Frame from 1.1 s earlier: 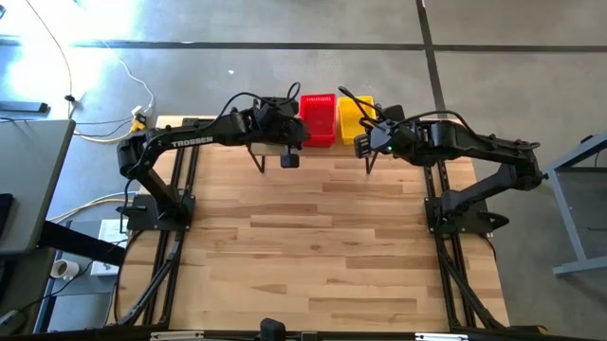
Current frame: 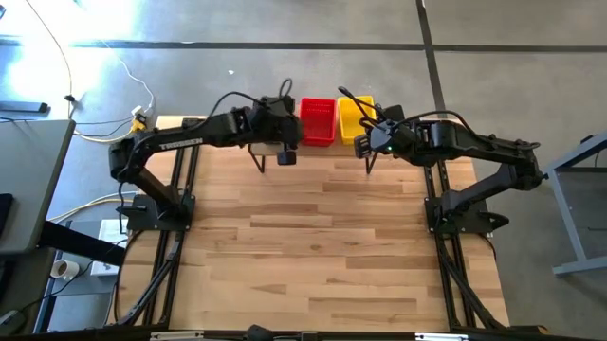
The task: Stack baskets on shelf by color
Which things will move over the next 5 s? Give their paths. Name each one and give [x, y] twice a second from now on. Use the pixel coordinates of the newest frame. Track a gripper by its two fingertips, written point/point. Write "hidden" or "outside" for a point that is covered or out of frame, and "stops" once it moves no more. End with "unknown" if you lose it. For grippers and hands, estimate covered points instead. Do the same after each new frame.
robot's left gripper: [307, 126]/[307, 137] [272, 139]/[273, 149] [247, 170]/[248, 179] [242, 185]/[242, 193] [244, 191]/[245, 198] stops
robot's right gripper: [366, 128]/[373, 126] [362, 134]/[369, 131] [351, 159]/[357, 155] [358, 165]/[364, 162] [398, 151]/[401, 147] [401, 166]/[403, 161] [384, 189]/[385, 183] [382, 194]/[382, 189] stops

